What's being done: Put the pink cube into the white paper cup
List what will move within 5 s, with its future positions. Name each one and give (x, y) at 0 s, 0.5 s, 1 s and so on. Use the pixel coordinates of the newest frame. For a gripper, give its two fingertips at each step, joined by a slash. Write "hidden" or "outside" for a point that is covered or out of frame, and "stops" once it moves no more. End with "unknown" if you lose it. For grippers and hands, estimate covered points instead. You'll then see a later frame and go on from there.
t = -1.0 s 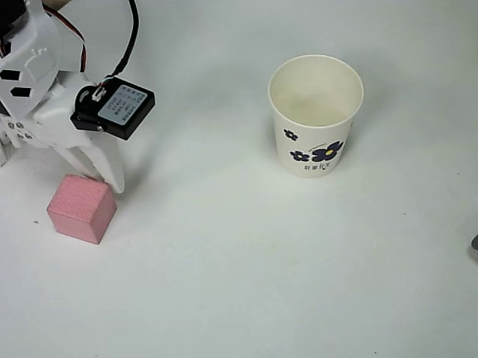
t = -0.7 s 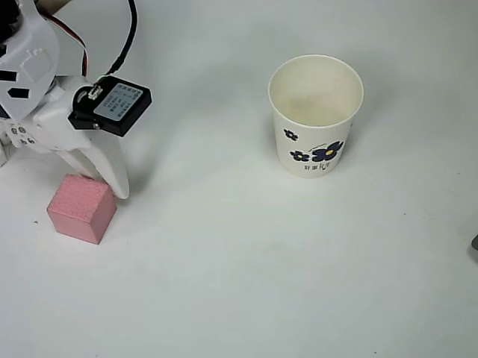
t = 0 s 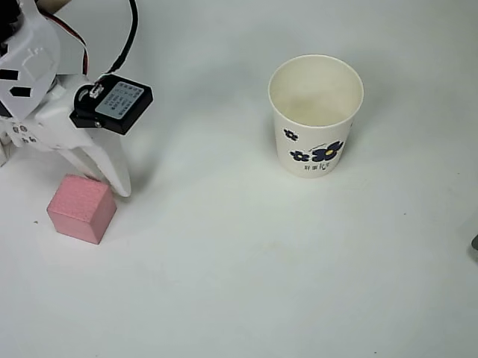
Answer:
pink cube: (82, 209) (82, 209) (82, 209) (82, 209) (82, 209) (82, 209) (82, 209) (82, 209) (82, 209) (82, 209) (92, 200)
white robot gripper: (119, 193)/(127, 195) (123, 184)/(131, 186) (102, 160)/(110, 163) (81, 152)/(89, 156) (40, 144)/(84, 159) (43, 156)/(91, 167) (47, 172)/(96, 183) (51, 179)/(103, 189) (50, 186)/(108, 198) (54, 197)/(110, 209) (65, 191)/(120, 202)

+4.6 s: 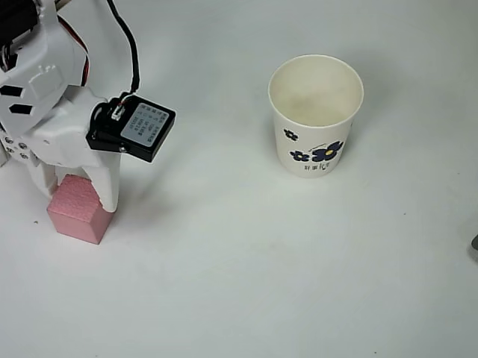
pink cube: (82, 209) (94, 198) (106, 186) (124, 171) (170, 139) (231, 111) (270, 86) (307, 67) (320, 77) (312, 112) (311, 119)
white robot gripper: (55, 199)/(111, 211) (67, 189)/(123, 200) (79, 179)/(135, 189) (97, 166)/(154, 174) (141, 139)/(201, 140) (199, 110)/(261, 103) (238, 92)/(300, 77) (274, 78)/(335, 54) (278, 76)/(347, 49) (252, 76)/(342, 48) (252, 75)/(347, 44)

